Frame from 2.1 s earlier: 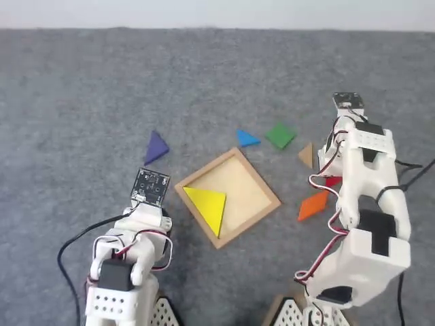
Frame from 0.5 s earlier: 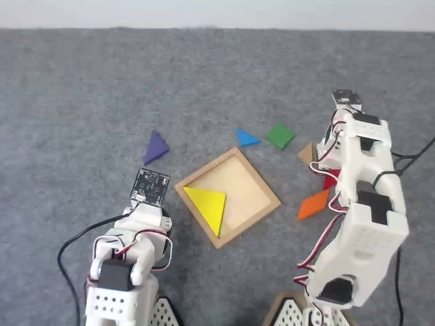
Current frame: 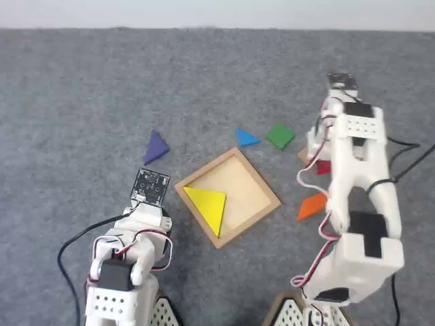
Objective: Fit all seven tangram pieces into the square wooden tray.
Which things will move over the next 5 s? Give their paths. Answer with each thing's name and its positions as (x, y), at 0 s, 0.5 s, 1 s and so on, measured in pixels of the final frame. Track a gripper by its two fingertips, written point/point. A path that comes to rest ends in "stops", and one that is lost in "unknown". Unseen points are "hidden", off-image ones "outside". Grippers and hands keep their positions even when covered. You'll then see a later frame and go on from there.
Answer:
red large triangle: (336, 156) (309, 182) (313, 185) (315, 185) (315, 185) (280, 181) (246, 177) (230, 172) (225, 172) stops
right gripper: (323, 154)/(347, 153) (294, 178)/(318, 174) (302, 177)/(326, 182) (302, 177)/(326, 182) (303, 176)/(327, 182) (268, 176)/(292, 177) (234, 176)/(258, 172) (218, 166)/(242, 170) (214, 163)/(239, 170) (240, 153)/(266, 159) (274, 149)/(300, 150)

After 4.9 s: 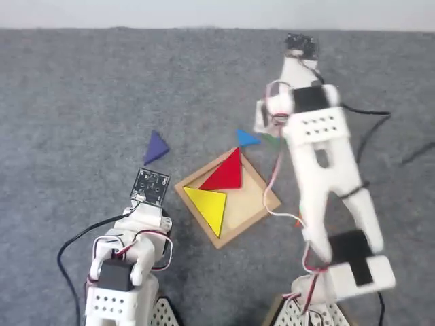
red large triangle: (226, 175) (226, 175) (226, 175) (223, 176) (215, 178) stops
right gripper: (275, 141)/(302, 144) (271, 183)/(292, 175) (255, 187)/(268, 181) (242, 192)/(252, 187) (230, 198)/(239, 192) (254, 194)/(262, 190) (297, 196)/(316, 194) (303, 193)/(330, 193) (303, 197)/(333, 198) (305, 209)/(334, 209) (306, 217)/(334, 217)

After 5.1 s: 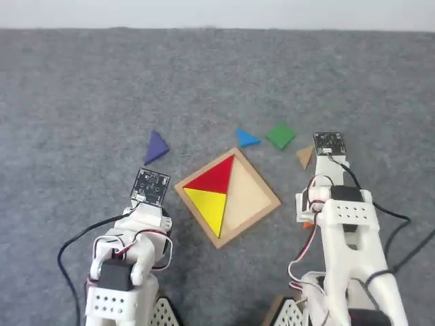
red large triangle: (215, 178) (215, 178) (216, 177) (216, 177) (216, 177) (216, 177) (216, 177) (216, 177) (221, 174) (225, 171) (225, 171)
orange parallelogram: (315, 212) (319, 215) (325, 214) (329, 213) (329, 213) (316, 204) (271, 180) (246, 174) (247, 173) (252, 170) (252, 170)
square wooden tray: (228, 198) (228, 198) (228, 197) (229, 196) (229, 196) (229, 196) (229, 196) (229, 196) (233, 193) (237, 190) (237, 190)
right gripper: (306, 219)/(334, 219) (311, 211)/(334, 210) (316, 210)/(337, 208) (321, 210)/(338, 207) (321, 210)/(338, 207) (309, 201)/(326, 197) (262, 179)/(278, 172) (237, 172)/(252, 163) (233, 173)/(253, 162) (244, 170)/(267, 158) (265, 173)/(284, 166)

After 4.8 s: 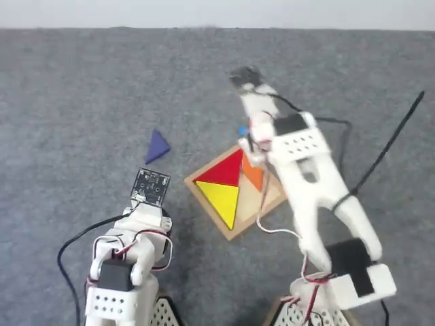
red large triangle: (225, 171) (225, 171) (226, 172) (234, 177) stops
orange parallelogram: (252, 170) (252, 170) (252, 172) (260, 181) stops
square wooden tray: (237, 190) (237, 190) (237, 192) (242, 198) stops
right gripper: (260, 166)/(280, 158) (273, 184)/(290, 179) (267, 204)/(283, 199) (271, 219)/(285, 212) (268, 210)/(283, 204) (269, 197)/(286, 192) (287, 183)/(306, 179) (287, 195)/(305, 190) stops

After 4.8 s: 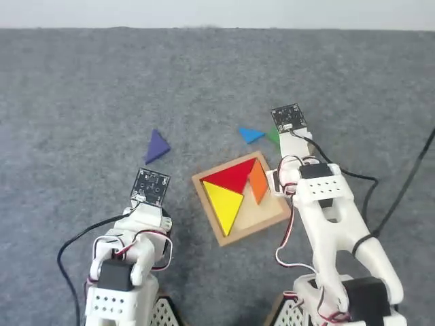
right gripper: (285, 198)/(304, 193) (290, 191)/(310, 187) (280, 173)/(300, 168) (278, 169)/(298, 164) (288, 181)/(308, 177) (293, 186)/(314, 182) (295, 186)/(316, 183) (293, 176)/(316, 173) (291, 163)/(316, 161) (289, 155)/(315, 154) (291, 155)/(314, 154)

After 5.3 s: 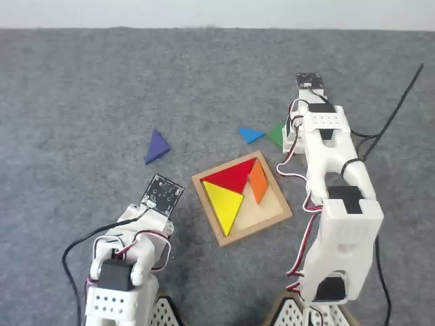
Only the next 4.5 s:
right gripper: (295, 153)/(313, 152) (297, 154)/(313, 152) (291, 158)/(307, 156) (272, 173)/(287, 169) (257, 184)/(272, 180) (242, 195)/(257, 190) (240, 198)/(255, 193) (249, 194)/(264, 190) (243, 197)/(258, 192) (243, 197)/(258, 192)

